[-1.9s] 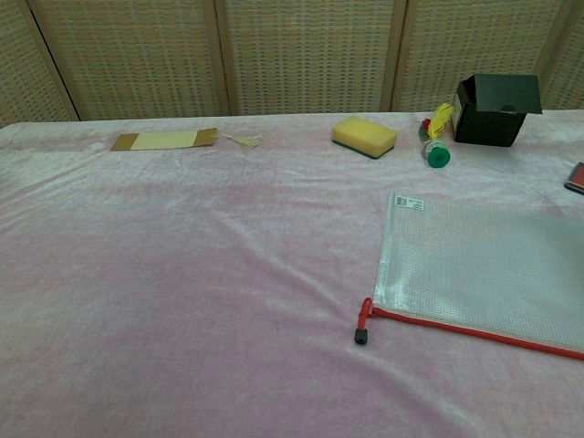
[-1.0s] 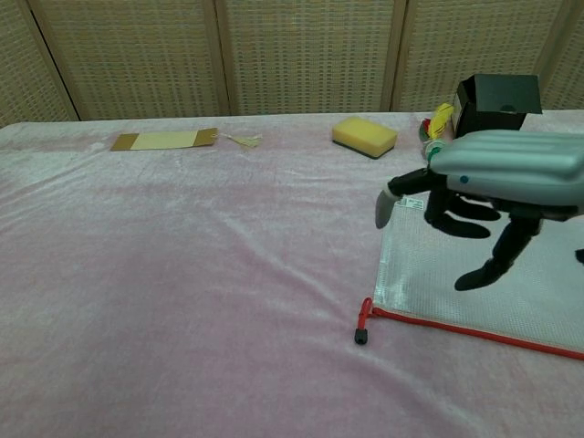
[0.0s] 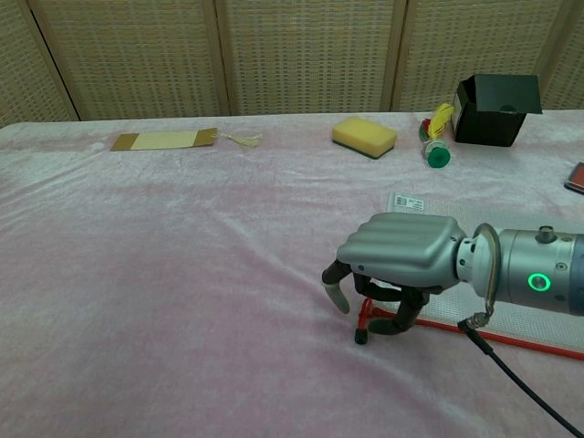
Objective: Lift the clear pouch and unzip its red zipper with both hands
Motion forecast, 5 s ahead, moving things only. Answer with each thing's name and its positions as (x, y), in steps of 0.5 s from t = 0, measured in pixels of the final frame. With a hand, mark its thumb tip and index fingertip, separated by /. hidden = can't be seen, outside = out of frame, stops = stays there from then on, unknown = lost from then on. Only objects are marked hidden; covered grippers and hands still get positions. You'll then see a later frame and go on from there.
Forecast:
clear mesh pouch with red zipper: (509, 269) (509, 269) (509, 269) (509, 269) (508, 268) (501, 257) (481, 240) (454, 229) (417, 223) (399, 219) (390, 217)
left robot hand: outside outside outside outside outside outside outside outside (74, 174)/(123, 61) (165, 184)/(204, 99) (237, 188)/(266, 126)
right robot hand: (370, 327)/(347, 311) (377, 332)/(356, 319) (372, 328)/(360, 322) (374, 319)/(366, 317) (366, 291)/(360, 289) (358, 222)/(353, 219) (347, 128)/(342, 124) (323, 84)/(318, 80) (285, 65)/(281, 61) (263, 56)/(259, 53) (253, 52)/(250, 49)

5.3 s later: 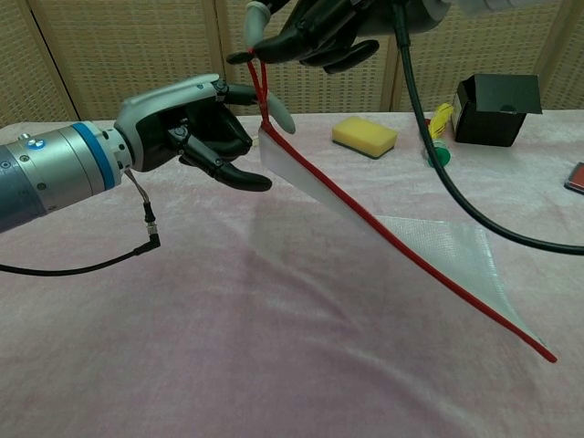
clear mesh pouch with red zipper: (389, 217) (389, 215) (391, 209) (380, 189) (361, 174) (344, 155) (313, 122) (290, 94) (278, 73) (277, 73) (270, 84)
left robot hand: (269, 184)/(292, 130) (285, 167)/(293, 142) (289, 143)/(295, 136) (286, 110)/(290, 106) (283, 88)/(287, 85) (274, 57)/(277, 55) (241, 17)/(245, 16) (211, 0)/(214, 0) (189, 0)/(193, 0) stops
right robot hand: (255, 51)/(252, 47) (263, 49)/(260, 45) (281, 50)/(276, 47) (317, 81)/(313, 78) (327, 99)/(322, 95) (347, 118)/(342, 114) (389, 146)/(383, 143) (426, 170)/(420, 167) (455, 187)/(450, 183) (458, 189)/(452, 184) (470, 197)/(444, 173)

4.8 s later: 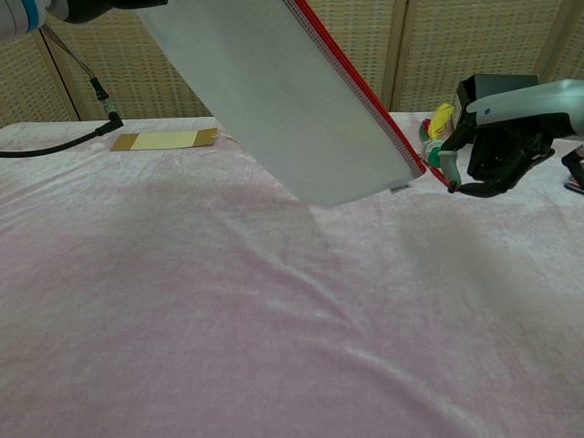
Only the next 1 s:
clear mesh pouch with red zipper: (276, 73) (261, 100) (193, 256)
right robot hand: (460, 189)/(454, 185) (485, 209)/(429, 155) (548, 164)/(484, 67)

